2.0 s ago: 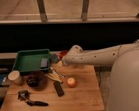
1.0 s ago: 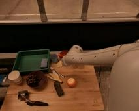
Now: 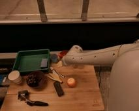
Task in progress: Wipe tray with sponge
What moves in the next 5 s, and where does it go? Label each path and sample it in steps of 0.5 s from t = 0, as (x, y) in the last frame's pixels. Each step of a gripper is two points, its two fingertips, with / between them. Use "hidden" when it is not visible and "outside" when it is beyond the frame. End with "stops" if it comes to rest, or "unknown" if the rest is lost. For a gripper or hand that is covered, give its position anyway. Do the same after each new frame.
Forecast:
robot's right gripper: (58, 66)/(69, 63) (56, 65)/(67, 60) (47, 61)/(58, 55) (40, 62)/(50, 55) (34, 62)/(43, 54) (34, 62)/(44, 55) (36, 65)/(46, 58) (35, 66)/(44, 59) (35, 65)/(44, 59) (36, 66)/(45, 60) (36, 66)/(44, 58)

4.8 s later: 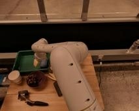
blue sponge: (44, 63) (44, 63) (44, 63) (44, 63) (44, 63) (43, 63) (42, 63) (40, 63) (34, 59) (37, 63) (40, 63)
robot's right gripper: (36, 66)/(44, 59) (37, 64)/(45, 57) (37, 65)/(46, 57) (37, 67)/(45, 60) (37, 69)/(45, 62) (39, 68)/(43, 65) (41, 66)/(41, 66) (38, 66)/(38, 65) (30, 61)/(30, 61) (33, 64)/(33, 64) (36, 64)/(37, 63)

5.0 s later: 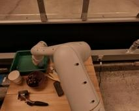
blue sponge: (40, 63) (38, 62) (35, 61) (32, 59) (36, 63) (40, 61) (38, 60) (34, 61) (34, 65) (38, 63) (42, 59)
robot's right gripper: (36, 64)/(37, 63) (38, 60)/(38, 60) (35, 59)/(35, 58) (27, 61)/(28, 60) (31, 65)/(32, 64) (37, 63)/(37, 63) (36, 59)/(36, 59) (29, 62)/(30, 62) (27, 68)/(28, 67) (34, 65)/(35, 64) (37, 59)/(38, 59)

